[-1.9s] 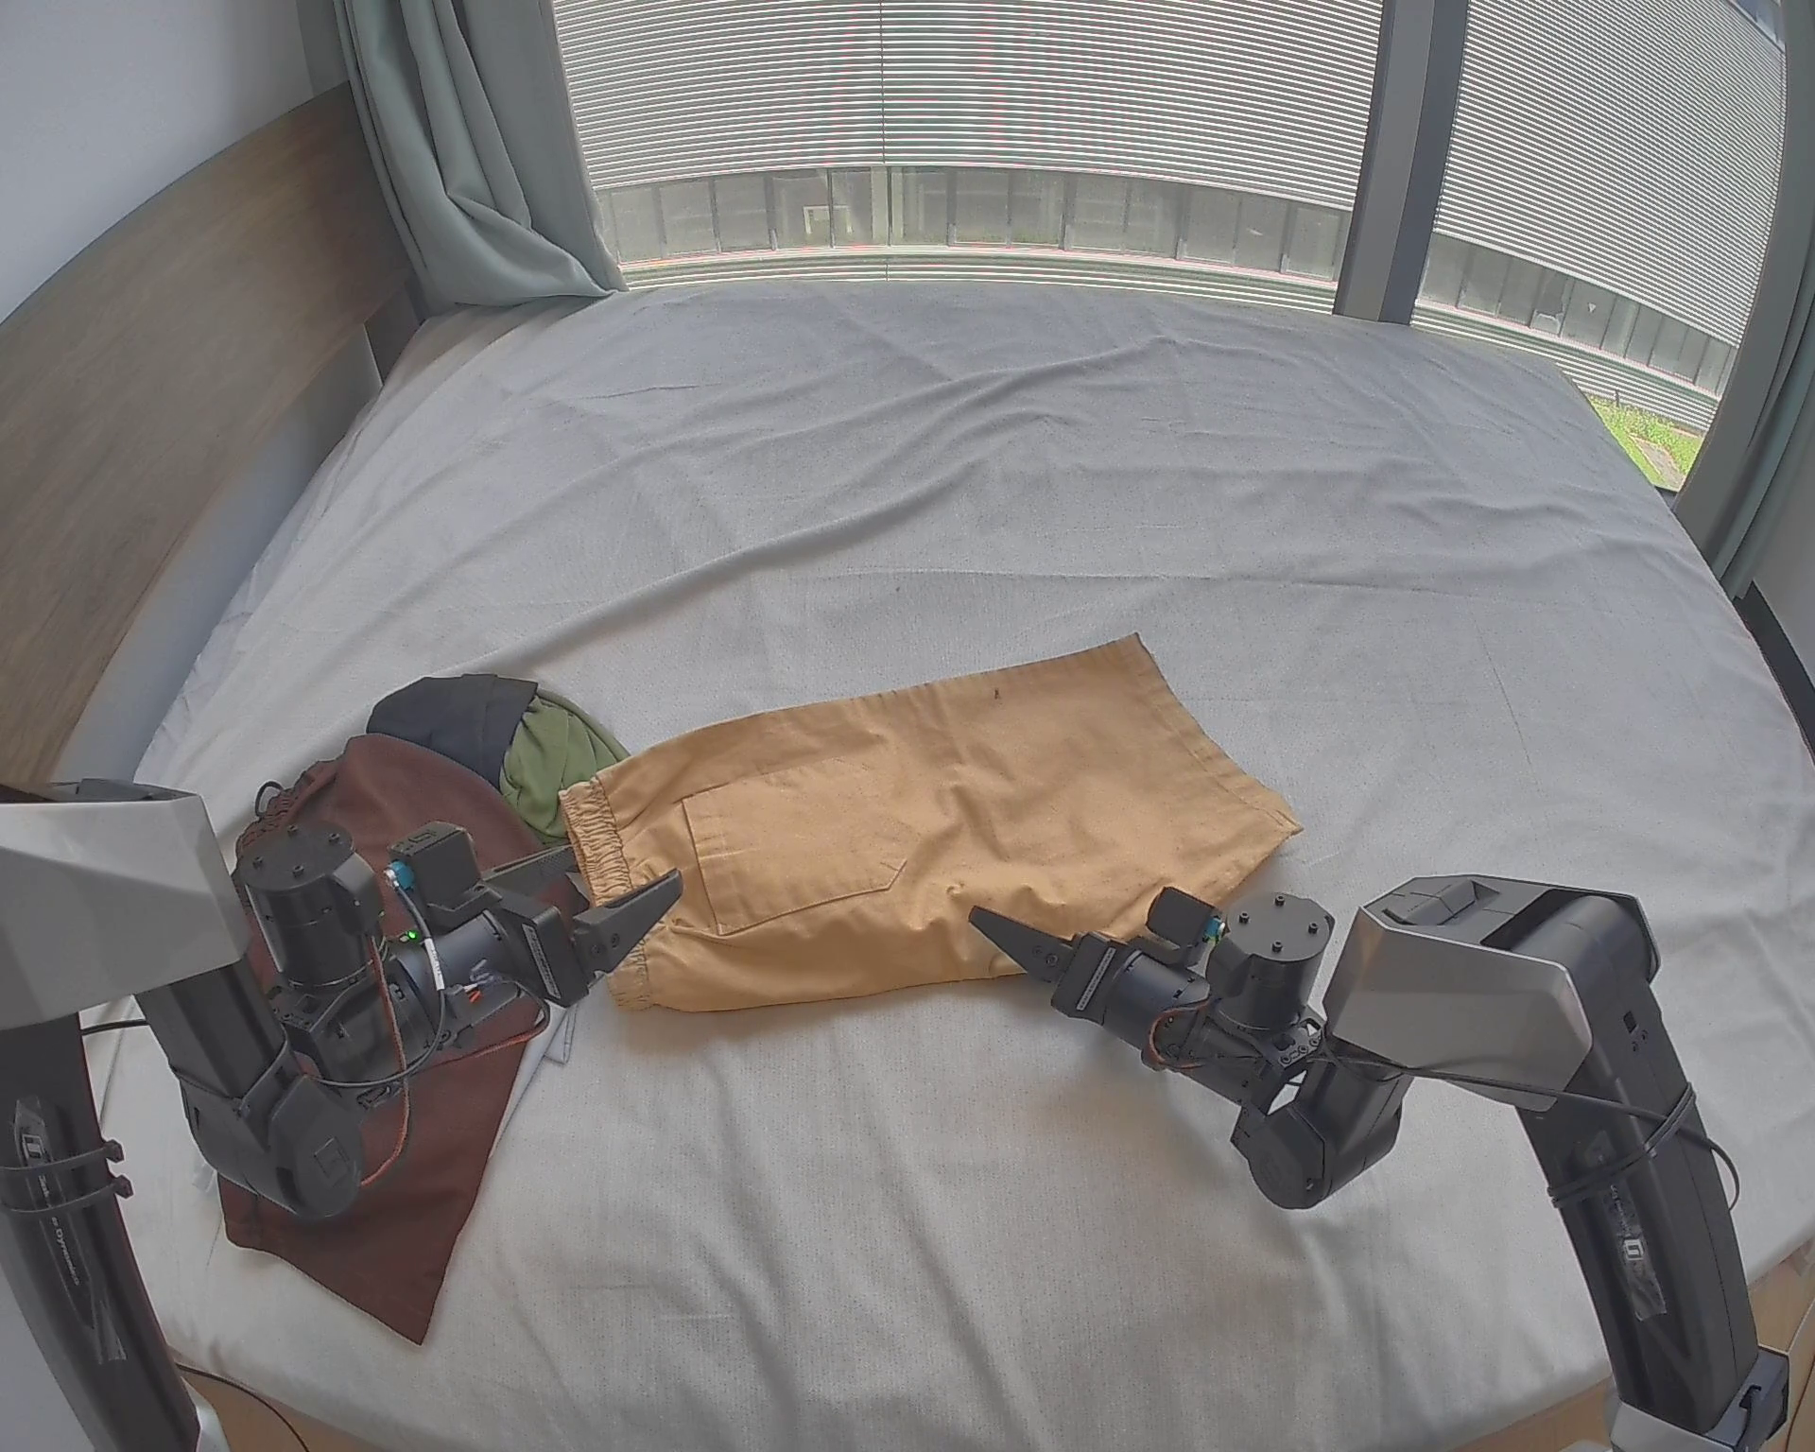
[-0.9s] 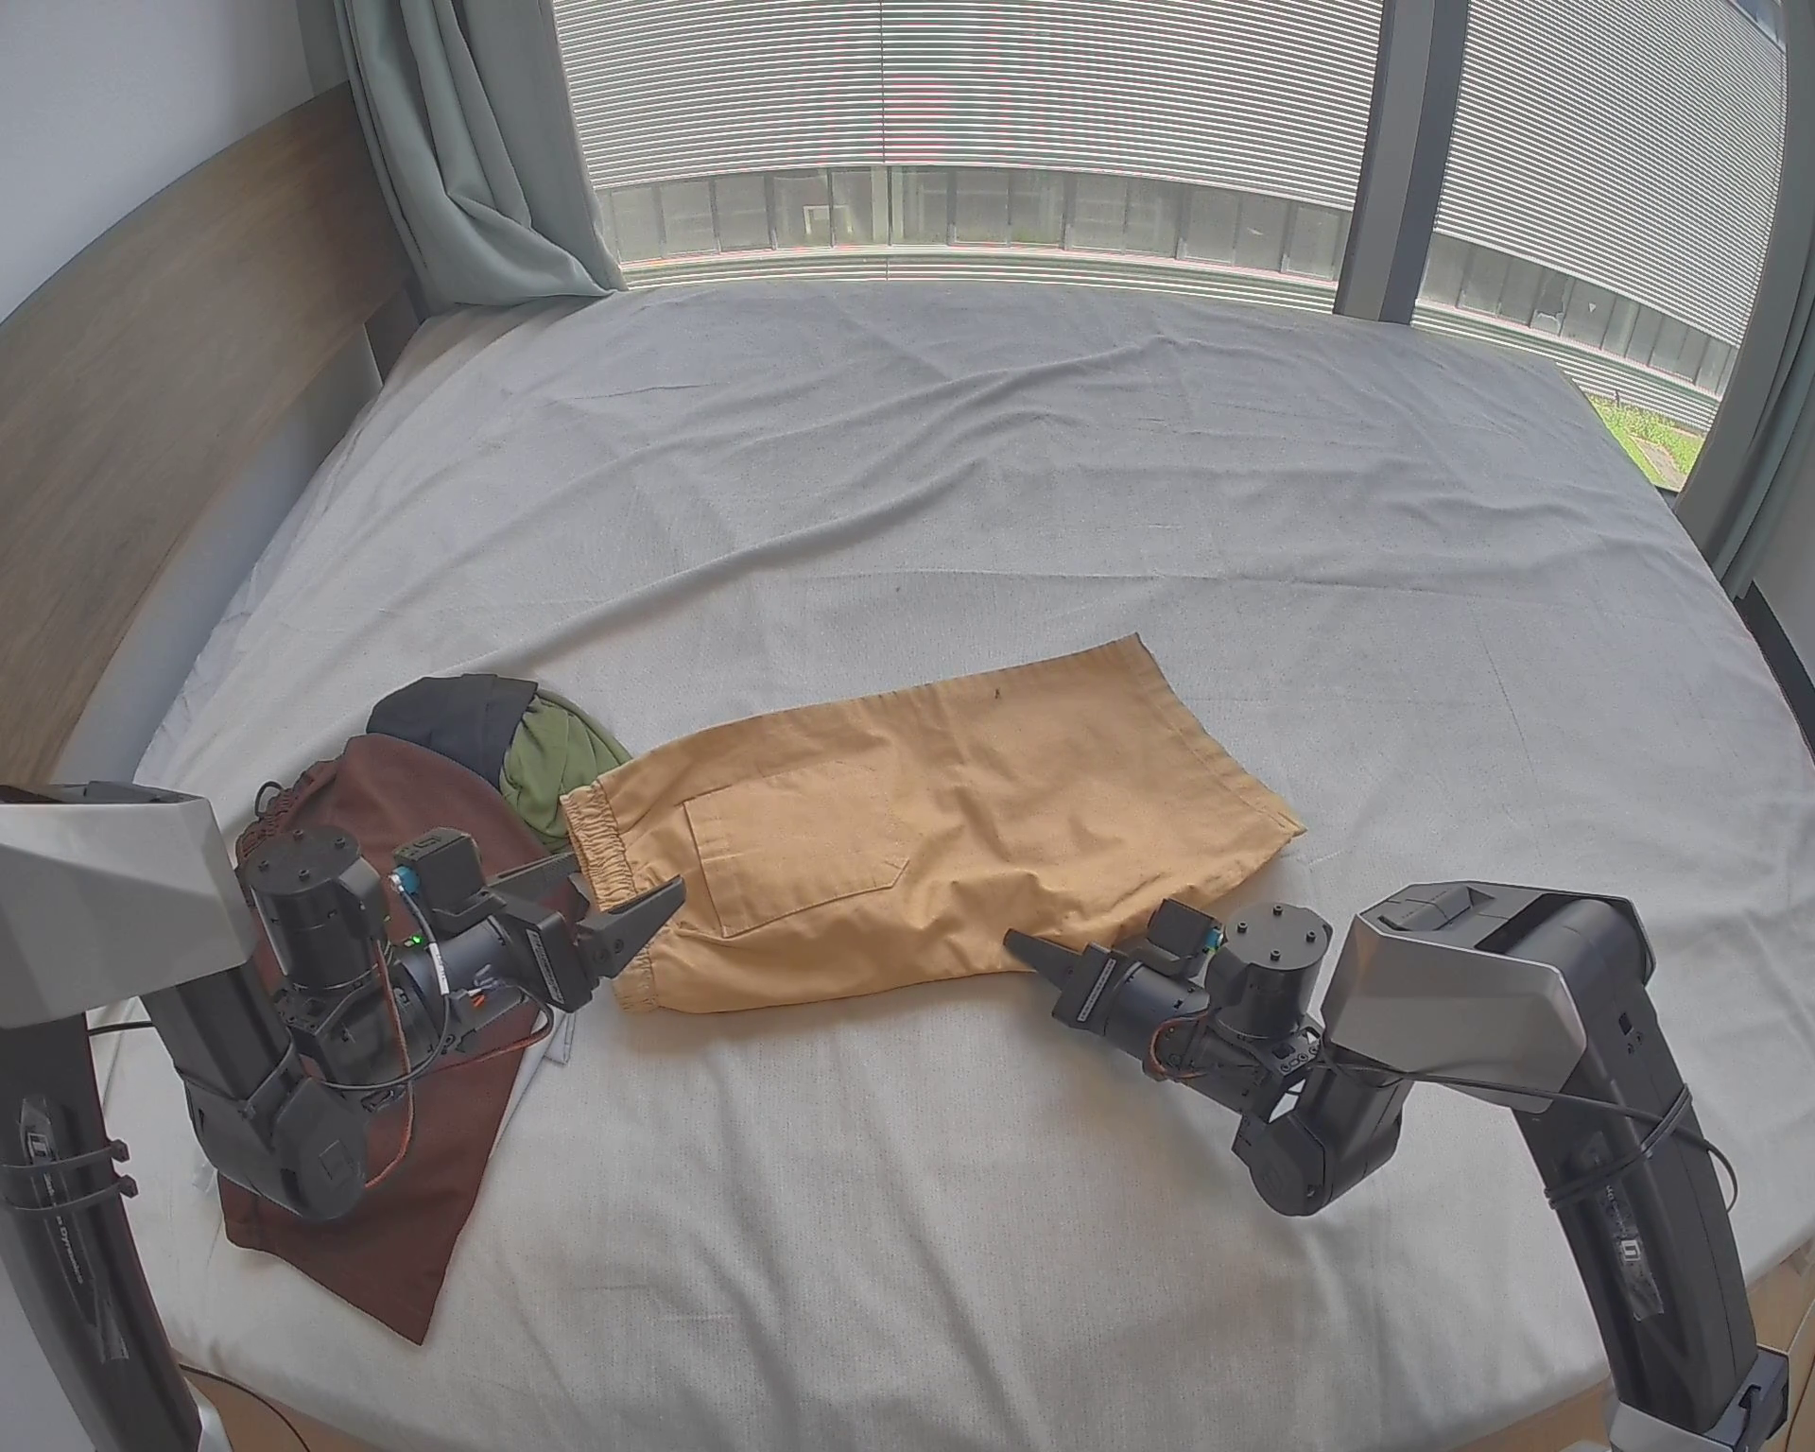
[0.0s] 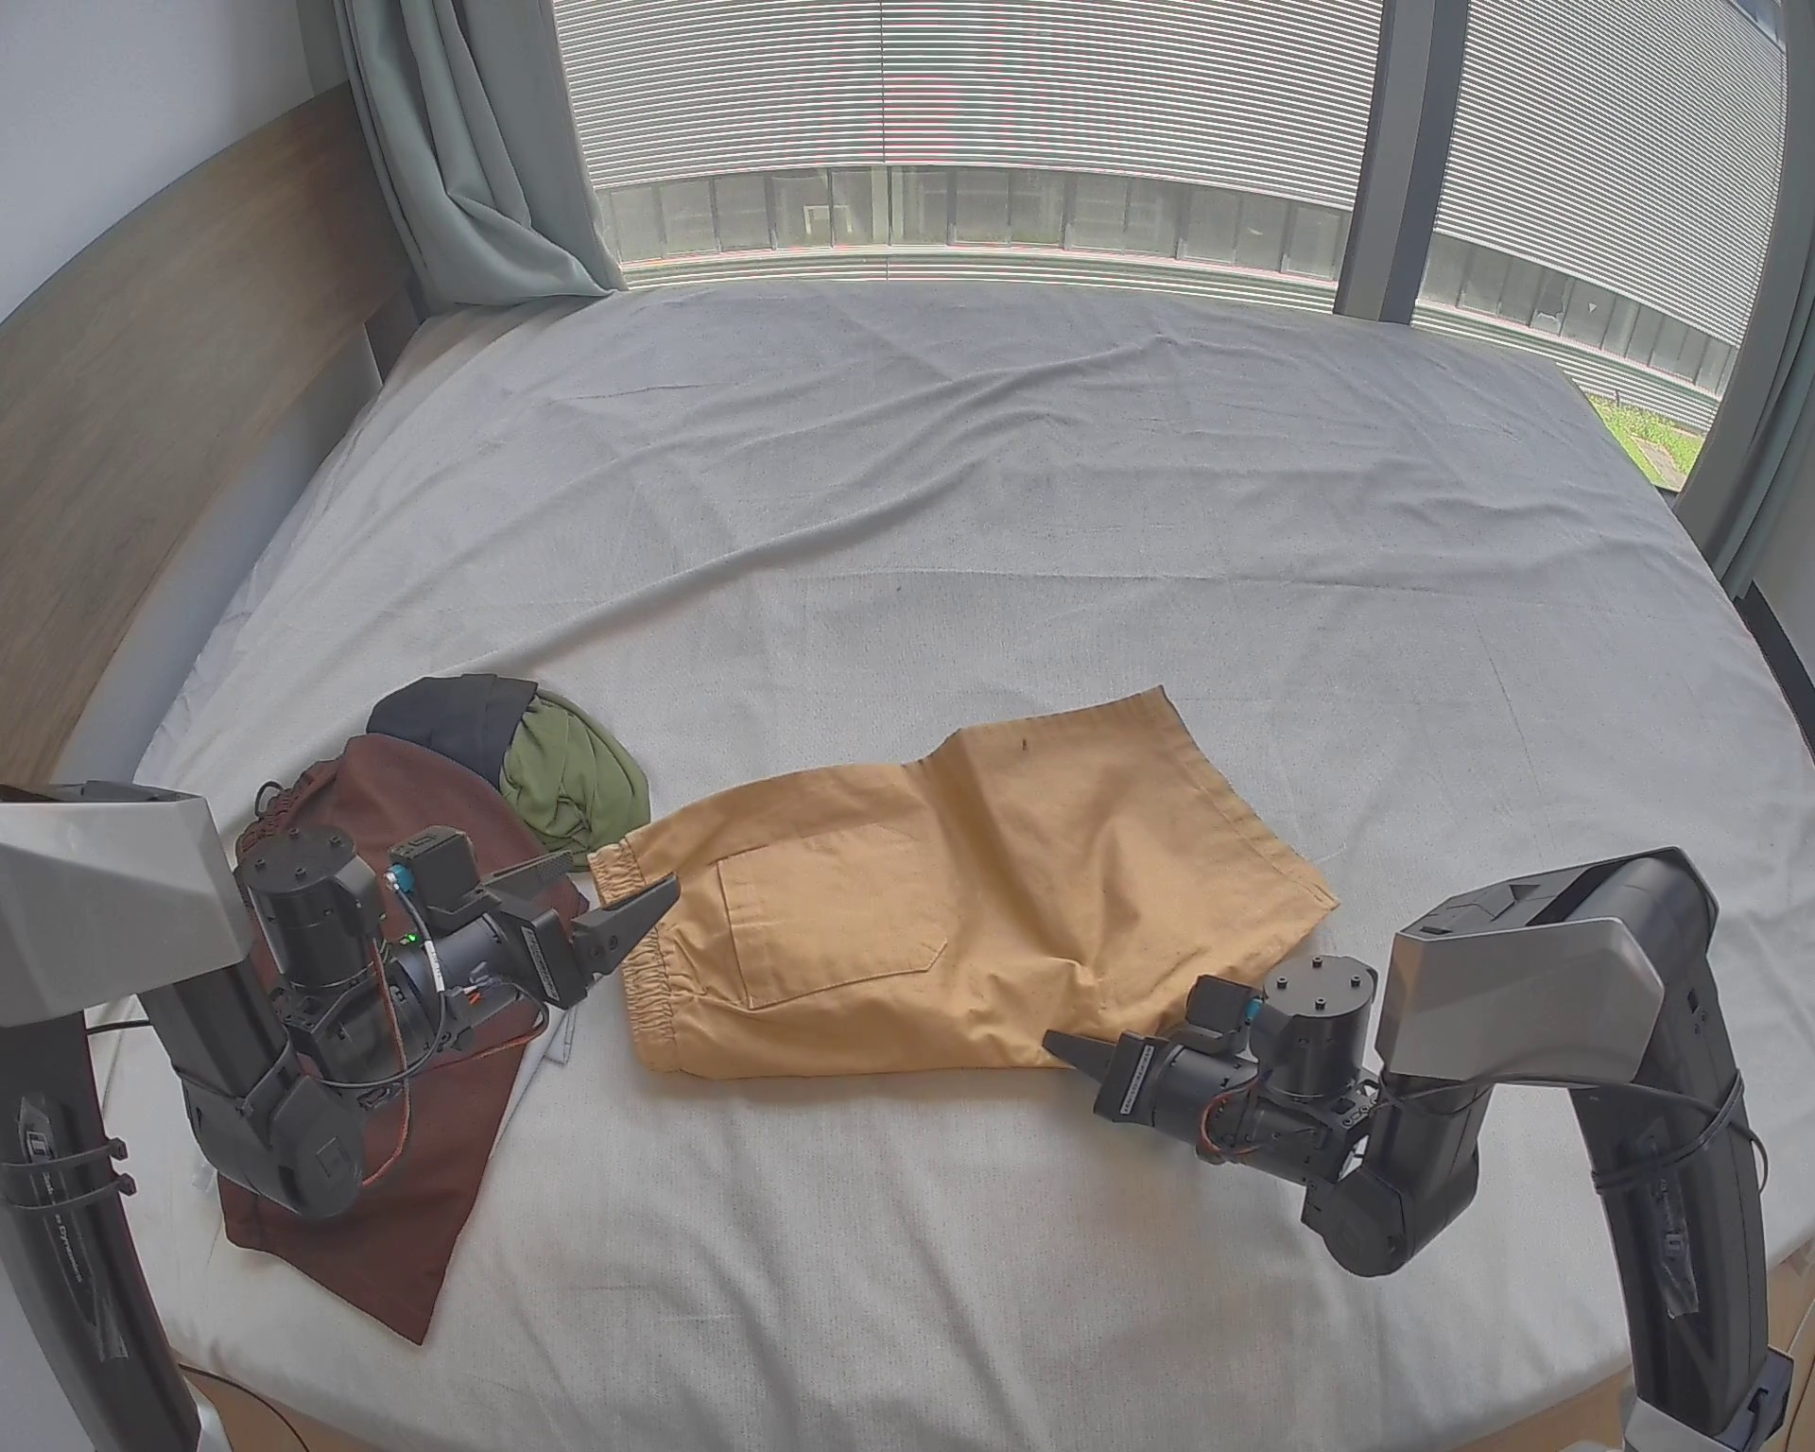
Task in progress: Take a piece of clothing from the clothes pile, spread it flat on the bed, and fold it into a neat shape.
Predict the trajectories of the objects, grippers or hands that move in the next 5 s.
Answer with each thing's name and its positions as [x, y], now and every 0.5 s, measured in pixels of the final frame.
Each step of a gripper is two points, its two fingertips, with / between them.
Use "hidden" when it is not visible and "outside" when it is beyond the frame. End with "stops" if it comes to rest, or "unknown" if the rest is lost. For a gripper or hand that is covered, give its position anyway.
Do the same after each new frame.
tan shorts: [959, 905] [993, 967] [1007, 994] stops
robot's left gripper: [574, 863]/[675, 888] [570, 862]/[671, 886] [578, 867]/[676, 890] [591, 869]/[686, 896] [584, 860]/[679, 886] [582, 861]/[676, 887] [582, 861]/[674, 881] [602, 906]/[689, 917] [640, 946]/[724, 950] [664, 932]/[745, 926] [680, 947]/[763, 939]
robot's right gripper: [1050, 1033]/[1057, 1034] [1094, 1105]/[1102, 1105] [1101, 1146]/[1109, 1146] [1058, 1161]/[1145, 1156] [1033, 1234]/[1127, 1210] [1031, 1169]/[1121, 1139] [1062, 1077]/[1143, 1046] [1091, 1041]/[1170, 1016] stops

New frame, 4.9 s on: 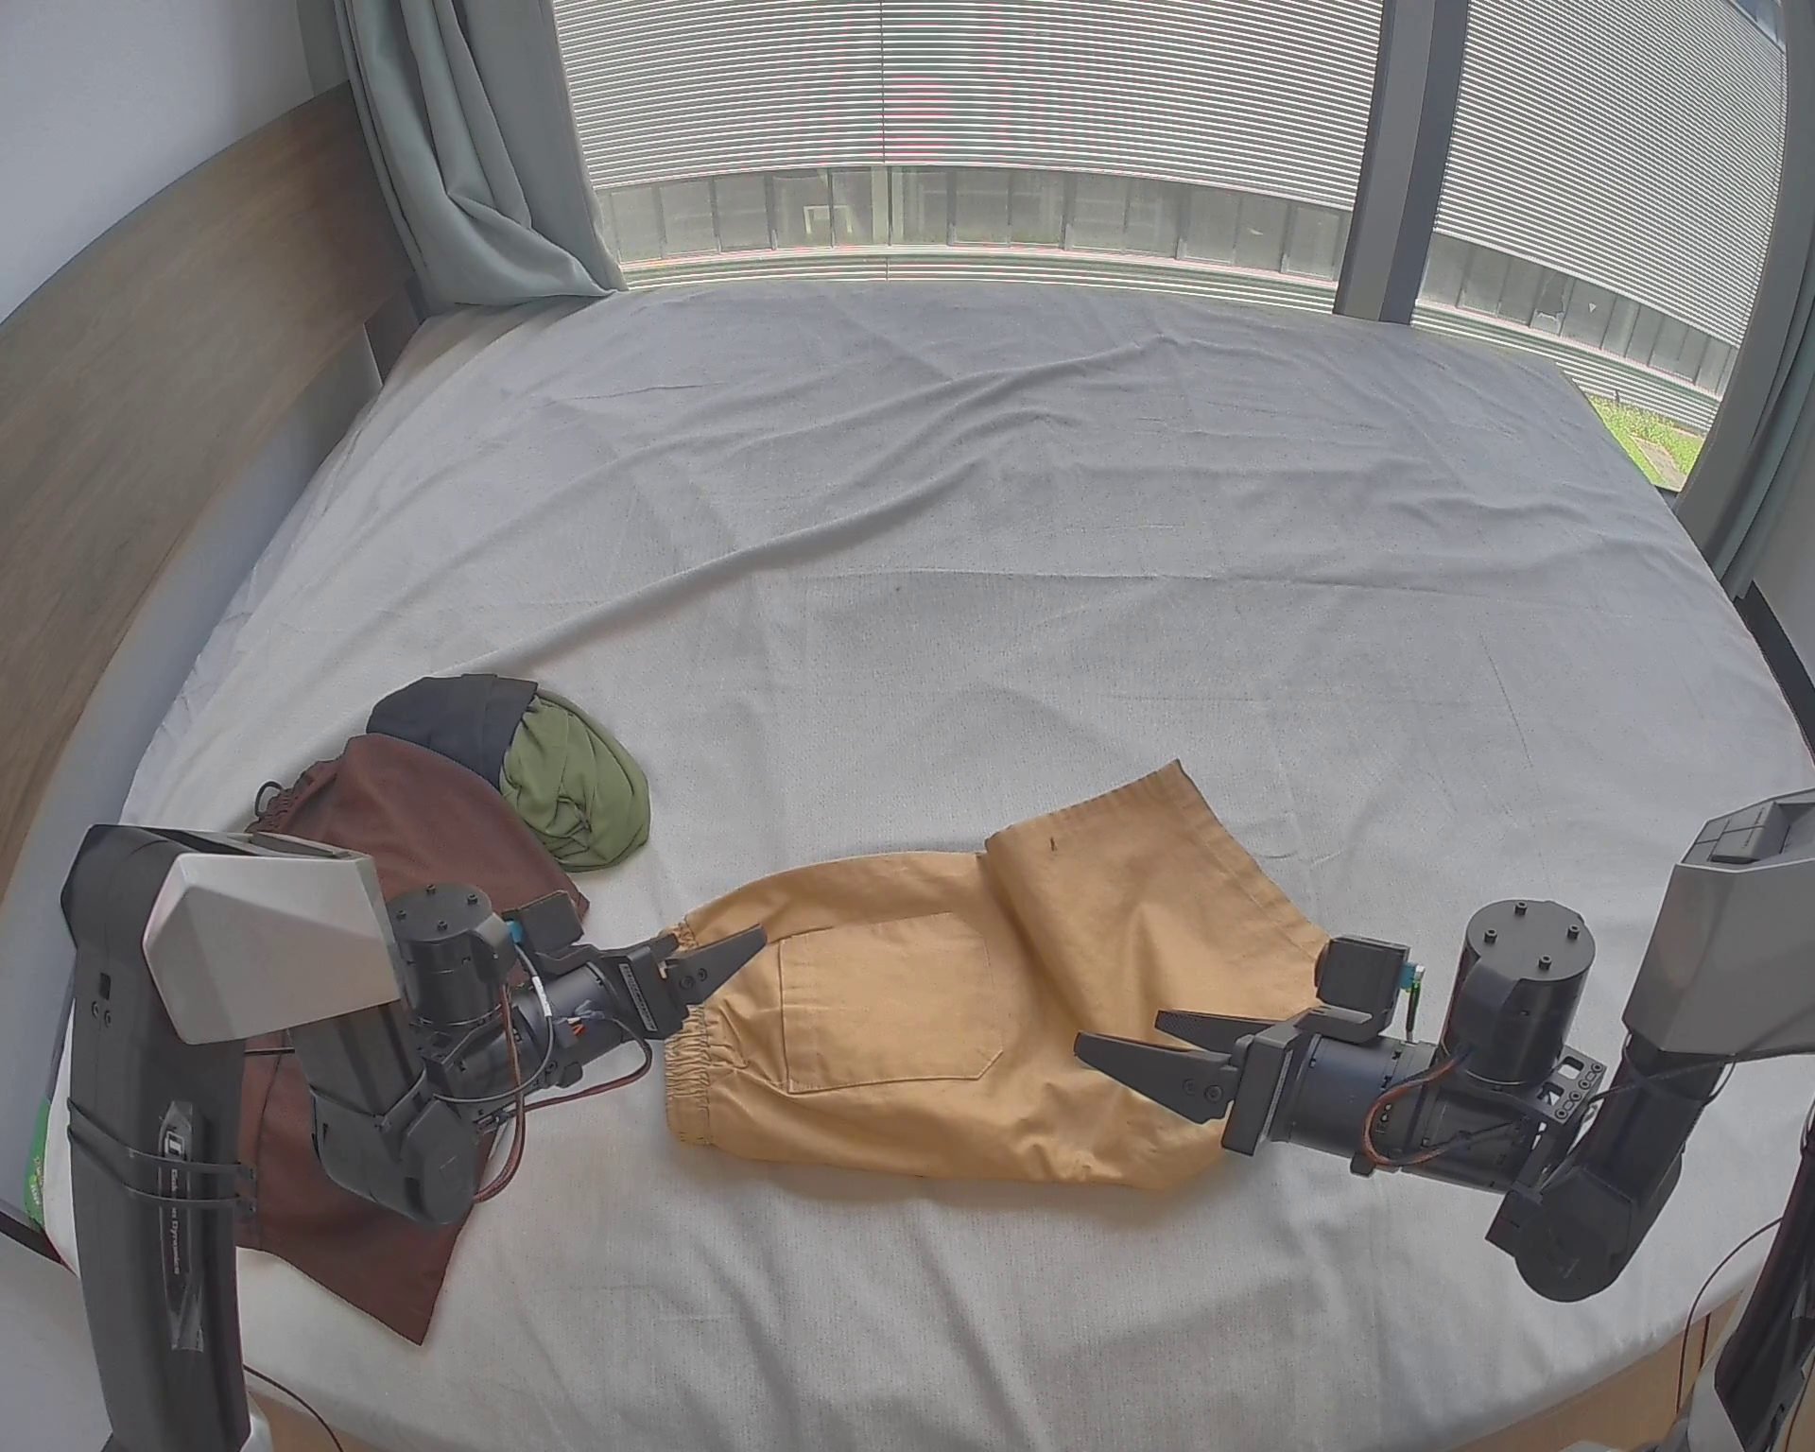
tan shorts: [1010, 1001] [1010, 1001] [1010, 1001] [1010, 1001] [1010, 1001] [1010, 999] [1009, 998] [1005, 997] [989, 993] [954, 988] [916, 991]
robot's left gripper: [679, 945]/[762, 938] [665, 964]/[749, 954] [650, 1045]/[736, 1038] [674, 1079]/[760, 1074] [710, 1103]/[793, 1086] [735, 1064]/[804, 1016] [725, 1053]/[790, 1008] [743, 1046]/[753, 1042] [702, 1022]/[711, 1017] [660, 1000]/[670, 998] [611, 992]/[621, 989]
robot's right gripper: [1082, 1036]/[1161, 1013] [1081, 1038]/[1160, 1014] [1074, 1051]/[1154, 1025] [1071, 1058]/[1152, 1033] [1067, 1066]/[1148, 1041] stops

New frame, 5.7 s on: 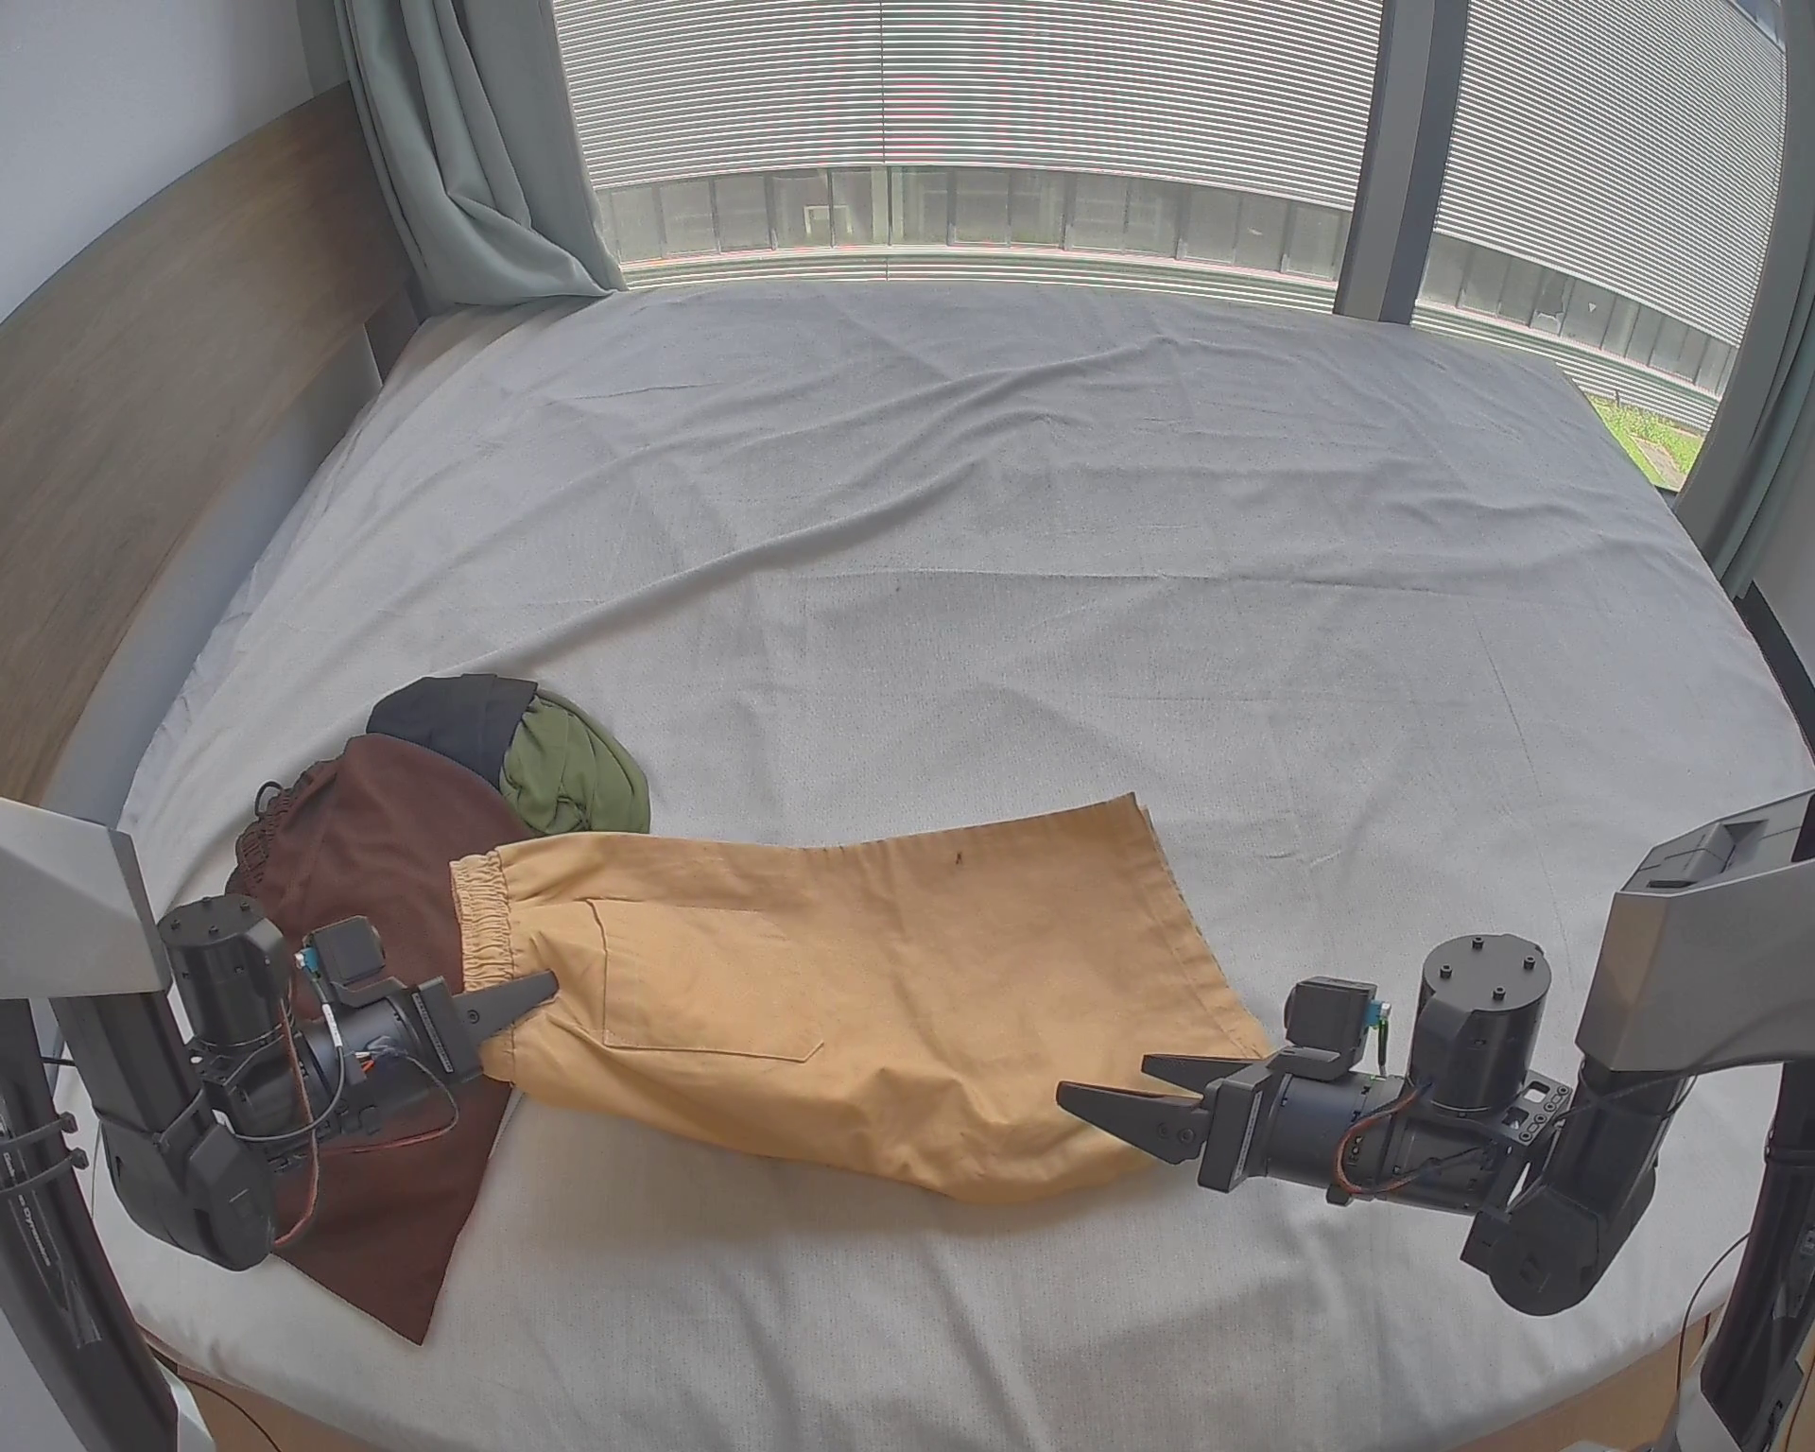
tan shorts: [865, 995] [822, 1008] [801, 1015] [818, 1015] [841, 1015] [865, 1011] [889, 1007] [914, 1002] [933, 1001] [947, 1007] [967, 1015]
robot's left gripper: [544, 986]/[552, 983] [479, 1001]/[486, 999] [476, 1001]/[483, 1000] [529, 995]/[537, 995] [599, 976]/[608, 977] [665, 953]/[674, 953] [732, 933]/[741, 934] [796, 918]/[807, 919] [846, 921]/[857, 922] [899, 928]/[911, 929] [969, 963]/[981, 963]
robot's right gripper: [1063, 1086]/[1146, 1057] [1060, 1090]/[1144, 1061] [1060, 1091]/[1143, 1062] [1060, 1090]/[1143, 1061] [1063, 1087]/[1146, 1059] [1065, 1082]/[1148, 1054] [1066, 1076]/[1149, 1049] [1070, 1064]/[1153, 1038] [1075, 1052]/[1158, 1028] [1085, 1029]/[1166, 1009] [1096, 1010]/[1176, 993]

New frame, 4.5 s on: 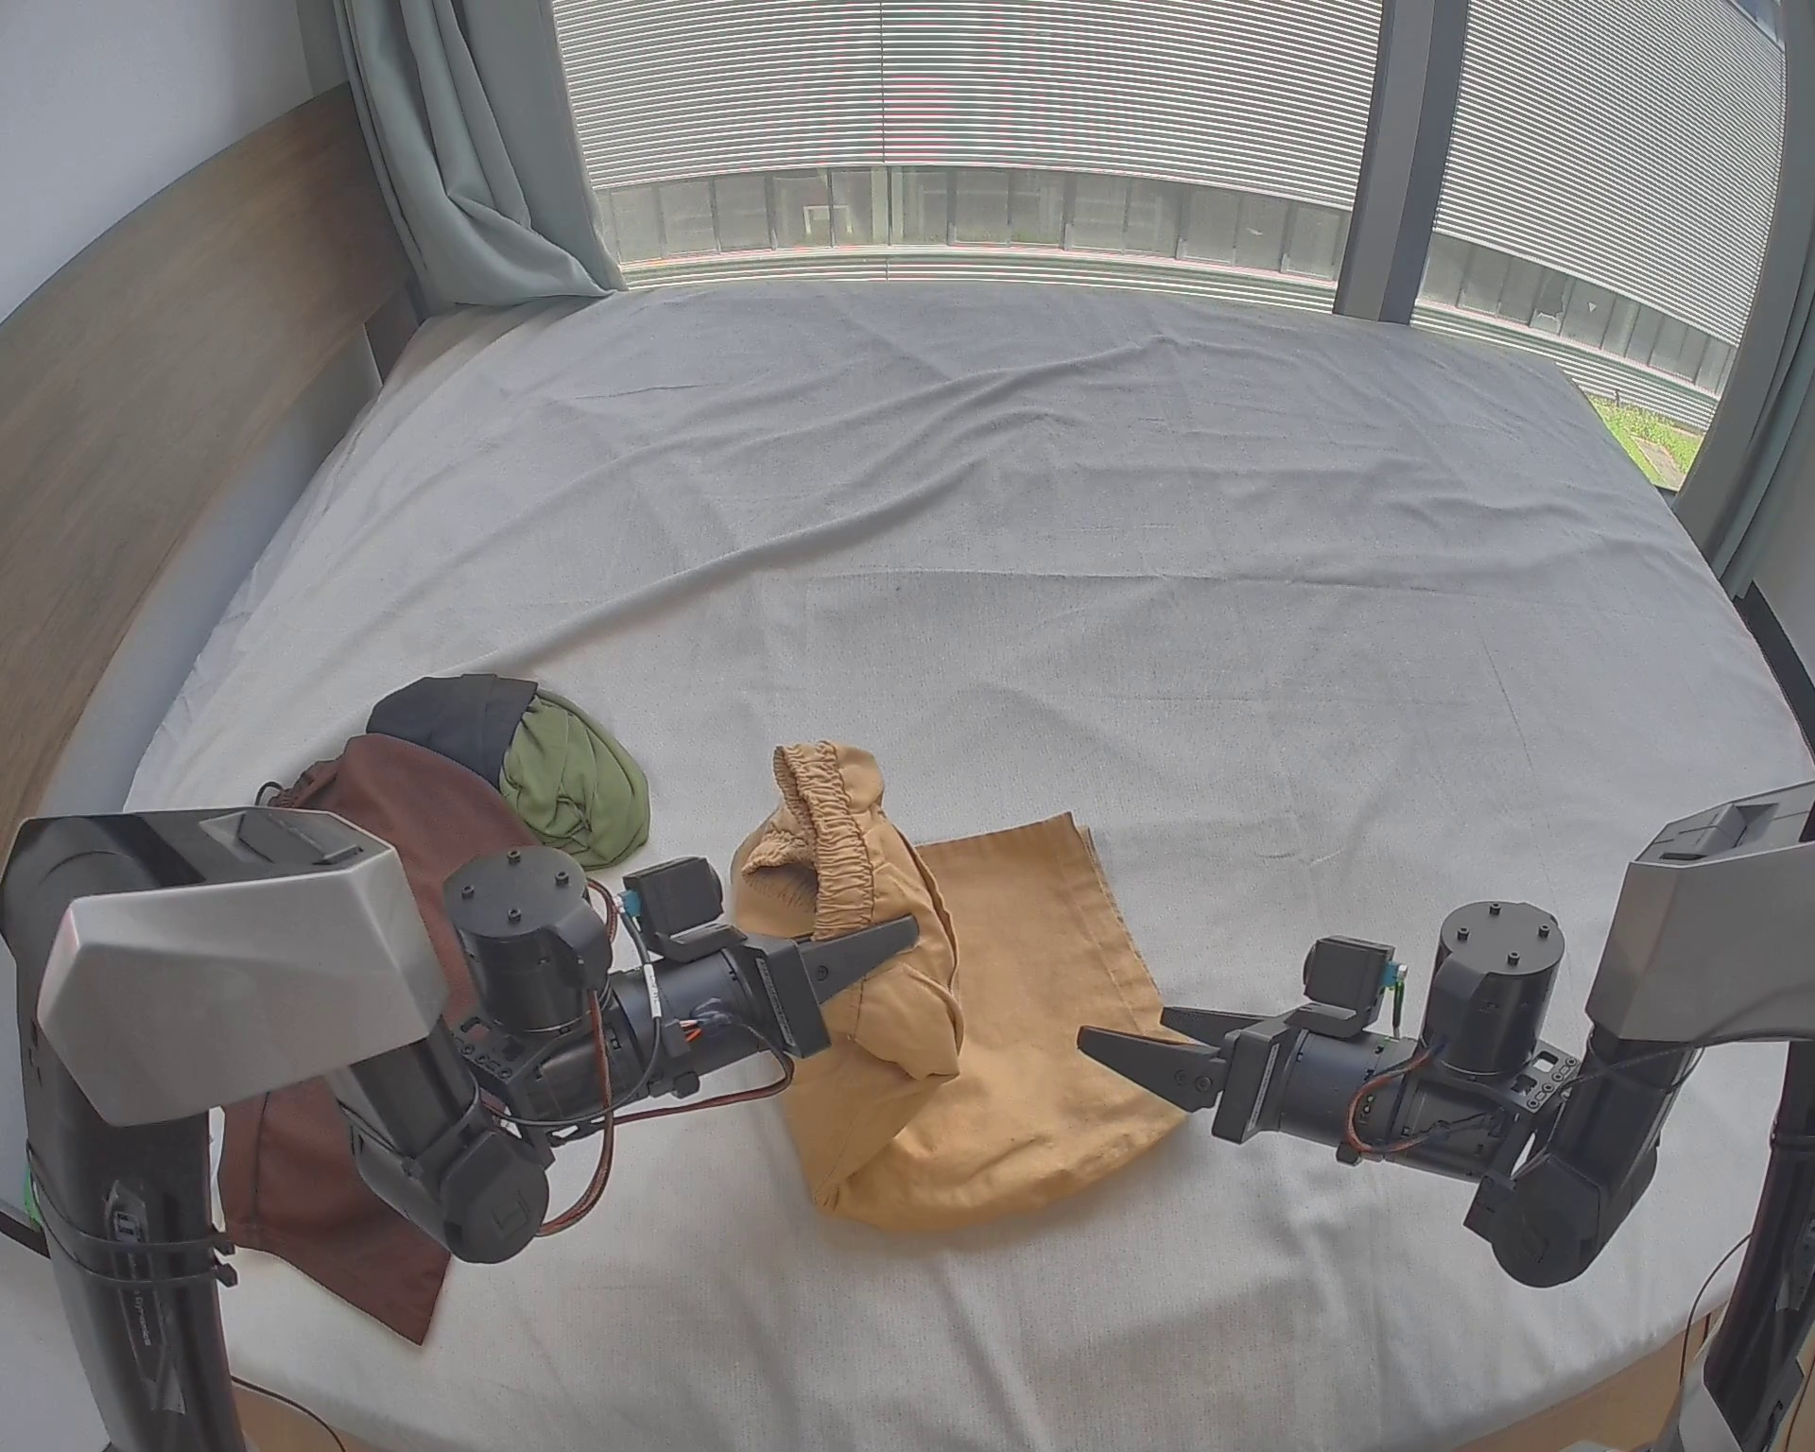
tan shorts: [947, 1007] [967, 1015] [974, 1021] [981, 1027] stops
robot's left gripper: [899, 928]/[911, 929] [969, 963]/[981, 963] [1006, 1005]/[1018, 1006] [986, 1013]/[1059, 1018] [956, 1023]/[1049, 1030] [826, 994]/[921, 1012] [678, 937]/[766, 947] [640, 930]/[727, 948] [632, 951]/[726, 1005] [643, 957]/[728, 1071] [617, 913]/[701, 1029]
robot's right gripper: [1085, 1029]/[1166, 1009] [1096, 1010]/[1176, 993] [1099, 1004]/[1179, 988] [1099, 1004]/[1180, 988] [1093, 1015]/[1173, 998] [1072, 1061]/[1154, 1044] [1068, 1114]/[1153, 1093] [1073, 1124]/[1157, 1103] [1077, 1088]/[1162, 1066] [1095, 1058]/[1179, 1035] [1117, 1057]/[1200, 1036]

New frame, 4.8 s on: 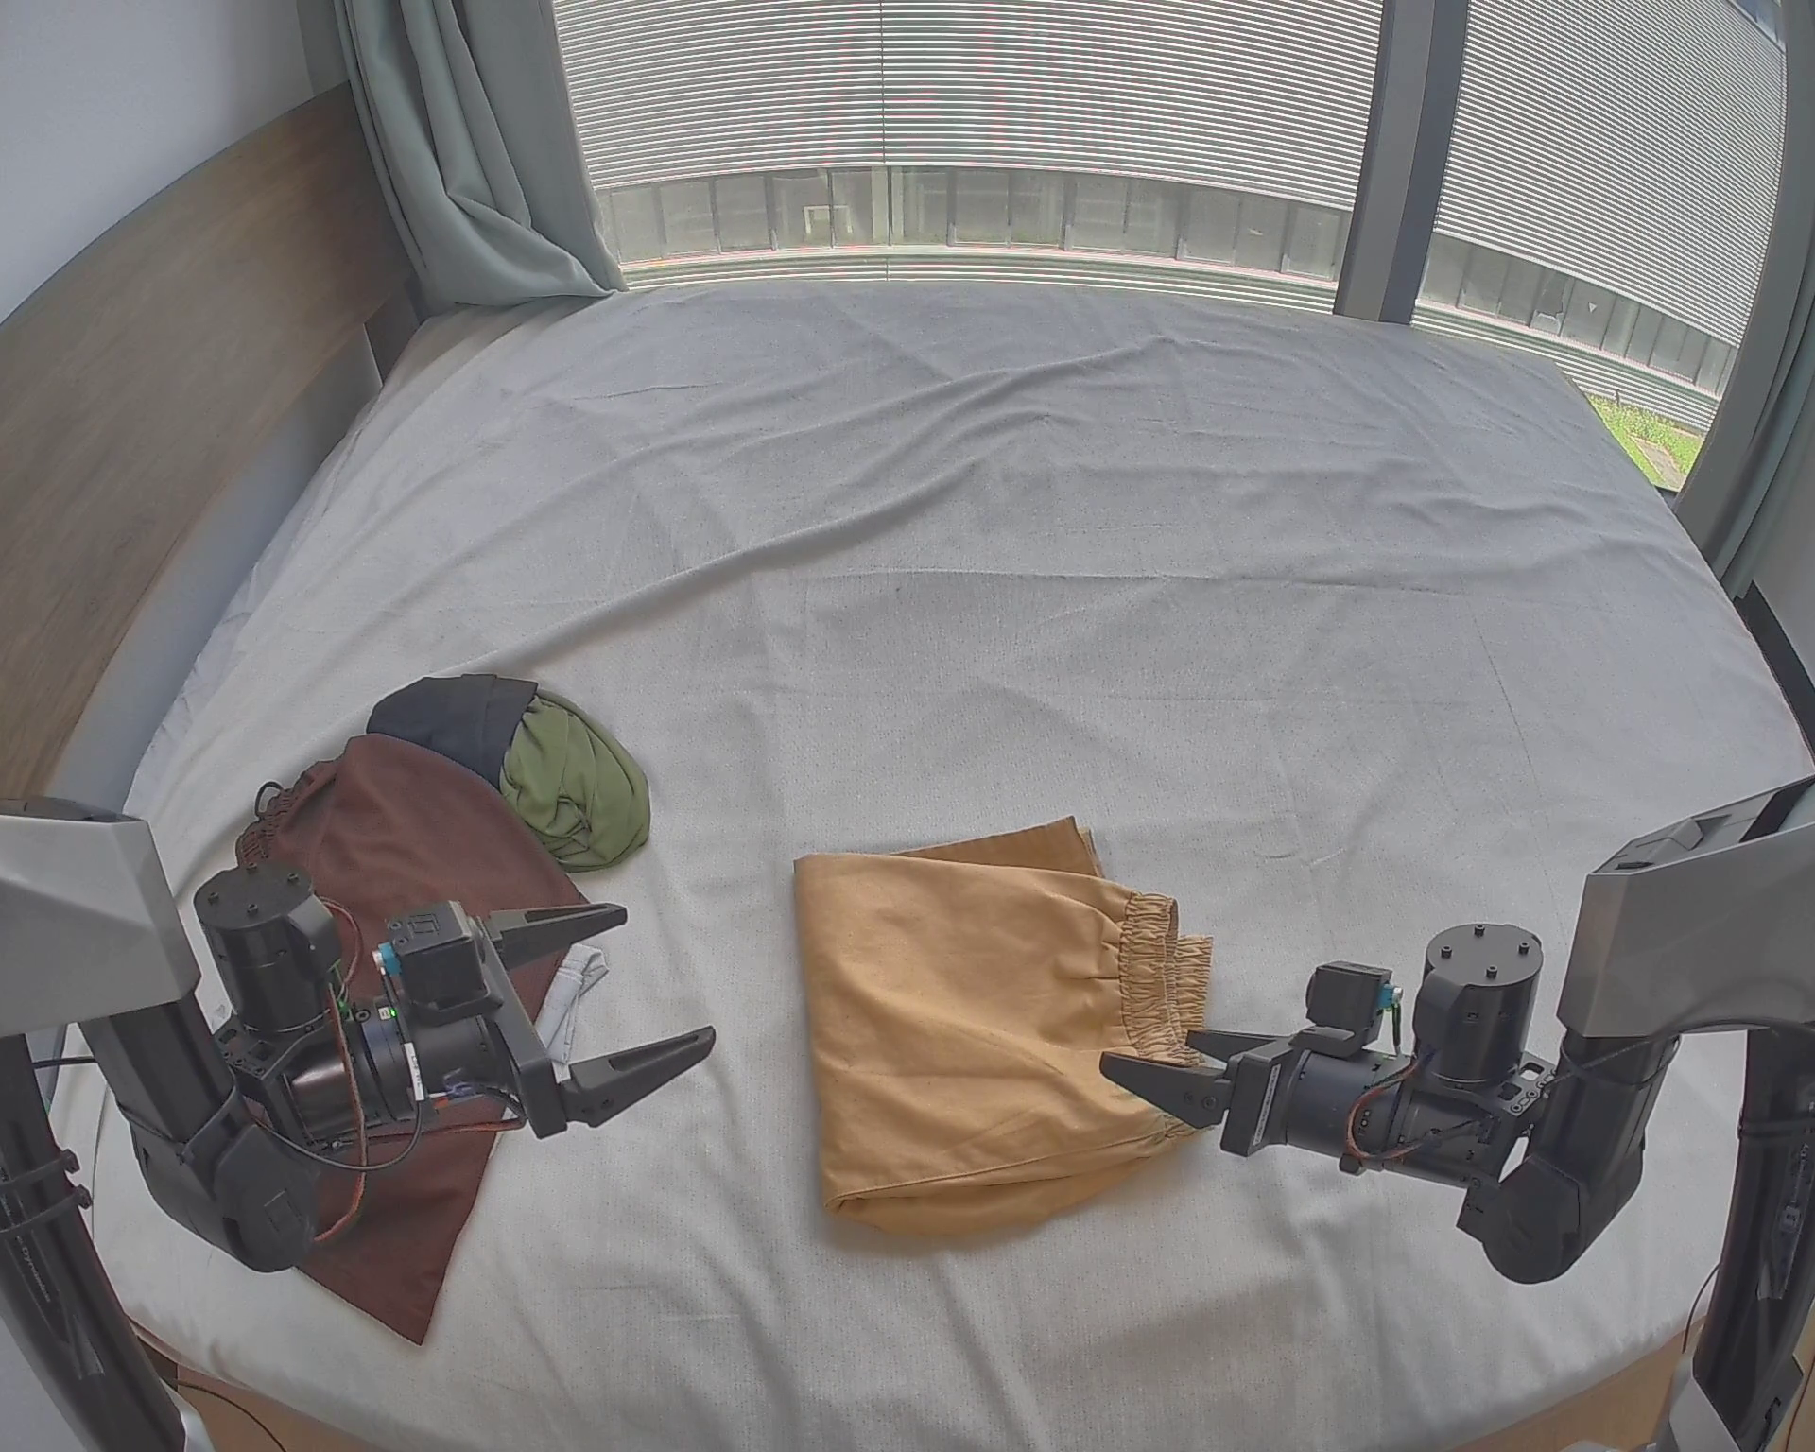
tan shorts: [993, 1032] [993, 1032] [993, 1032] [993, 1032] [991, 1032] [988, 1027] [984, 1012] [974, 981] [963, 947] [959, 912] [966, 854]
robot's right gripper: [1107, 1055]/[1191, 1032] [1124, 1074]/[1208, 1049] [1127, 1096]/[1212, 1074] [1107, 1100]/[1190, 1083] [1069, 1092]/[1151, 1083] [1105, 1086]/[1118, 1085] [1100, 1055]/[1115, 1054] [1075, 956]/[1089, 958] [1044, 901]/[1057, 904] [1040, 839]/[1053, 844] [1042, 771]/[1054, 776]

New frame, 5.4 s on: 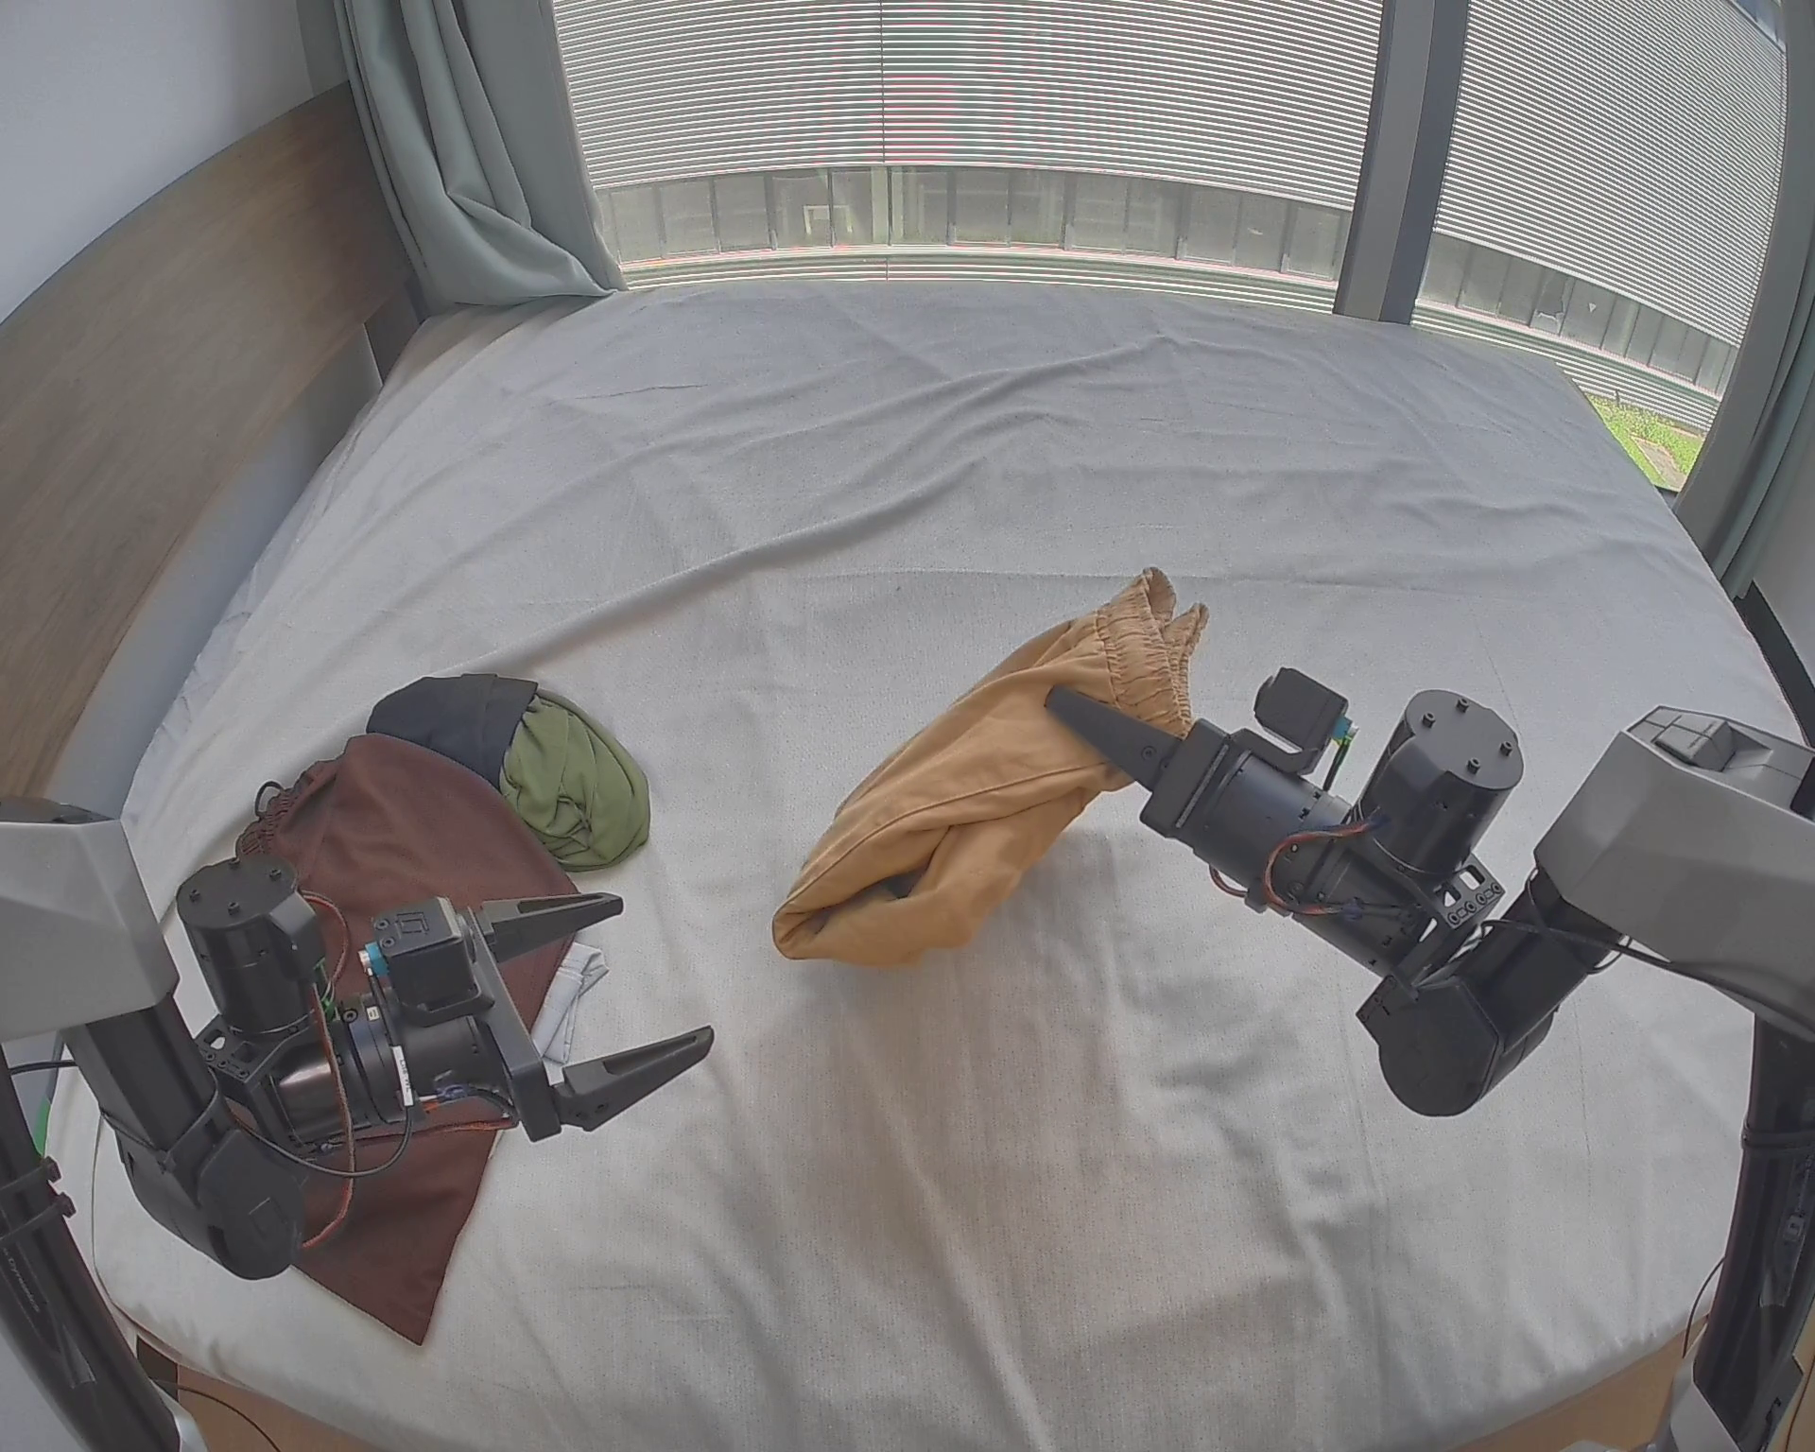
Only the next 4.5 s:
tan shorts: [987, 774] [953, 700] [957, 680] [965, 706] [963, 623] [955, 667] [957, 747] [970, 776] [979, 785] [984, 788]
robot's right gripper: [1056, 688]/[1067, 694] [1022, 619]/[1031, 625] [1033, 612]/[1040, 618] [1035, 642]/[1043, 648] [1025, 539]/[1032, 547] [1005, 575]/[1013, 582] [1031, 724]/[1040, 730] [1053, 771]/[1063, 777] [1042, 855]/[1101, 877] [1010, 901]/[1077, 908]

